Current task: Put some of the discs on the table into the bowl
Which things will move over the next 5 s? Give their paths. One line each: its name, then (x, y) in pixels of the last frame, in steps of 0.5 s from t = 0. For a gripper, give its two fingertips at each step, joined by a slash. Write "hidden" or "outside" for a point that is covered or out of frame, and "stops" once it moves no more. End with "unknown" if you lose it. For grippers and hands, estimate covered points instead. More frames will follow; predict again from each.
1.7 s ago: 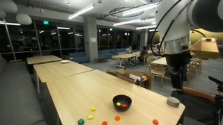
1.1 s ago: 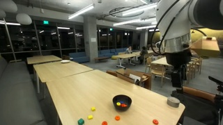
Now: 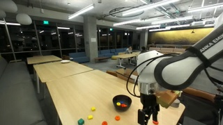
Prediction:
gripper: (154, 120)/outside outside outside outside outside outside outside outside outside outside (125, 110)/(122, 114)

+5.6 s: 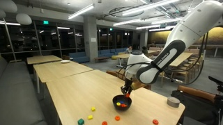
red disc: (128, 95) (125, 100) (123, 105) (123, 105) hidden (123, 105) (123, 105) hidden hidden hidden hidden
gripper: (129, 94)/(125, 96) (127, 101)/(122, 102) (126, 103)/(119, 105) (123, 108)/(113, 112) outside outside outside outside outside outside outside

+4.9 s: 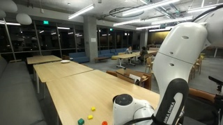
orange disc: hidden (116, 120) (118, 116) (120, 110) (123, 105) (123, 104) hidden hidden hidden hidden hidden
gripper: outside outside (121, 101)/(116, 103) (128, 95)/(124, 96) (132, 98)/(124, 99) (127, 103)/(117, 106) (125, 119)/(113, 124) outside outside outside outside

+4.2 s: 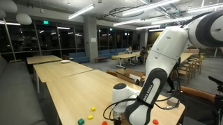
yellow disc: hidden hidden hidden hidden hidden (121, 103) (127, 99) (125, 102) (125, 102) hidden (125, 102)
gripper: outside outside outside outside (116, 120)/(112, 123) (123, 100)/(119, 101) (131, 97)/(126, 98) (132, 97)/(123, 99) (122, 103)/(112, 107) (115, 113)/(105, 119) (112, 117)/(101, 122)

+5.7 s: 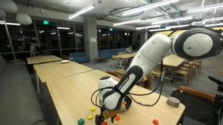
red disc: (105, 123) (105, 123) (105, 123) (104, 123) (104, 122) (108, 110) (117, 101) (123, 102) (122, 105) hidden hidden
gripper: (112, 122)/outside (112, 124)/outside (110, 123)/outside (108, 122)/outside (106, 121)/(101, 124) (109, 109)/(104, 110) (119, 95)/(115, 96) (127, 94)/(119, 96) (125, 102)/(115, 104) (125, 111)/(114, 113) (125, 114)/(115, 116)

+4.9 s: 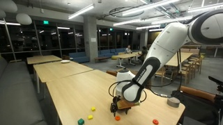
orange disc: (117, 118) (117, 118) (117, 118) (116, 118) (118, 115) (121, 111) (124, 106) (126, 105) stops
gripper: (125, 113)/(115, 116) (123, 116)/(113, 118) (122, 118)/(111, 120) (119, 119)/(113, 121) (117, 117)/(113, 118) (117, 104)/(113, 105) (125, 100)/(120, 101) (132, 100)/(122, 100) (141, 104)/(130, 103) (151, 116)/(138, 111) (154, 119)/(142, 112)

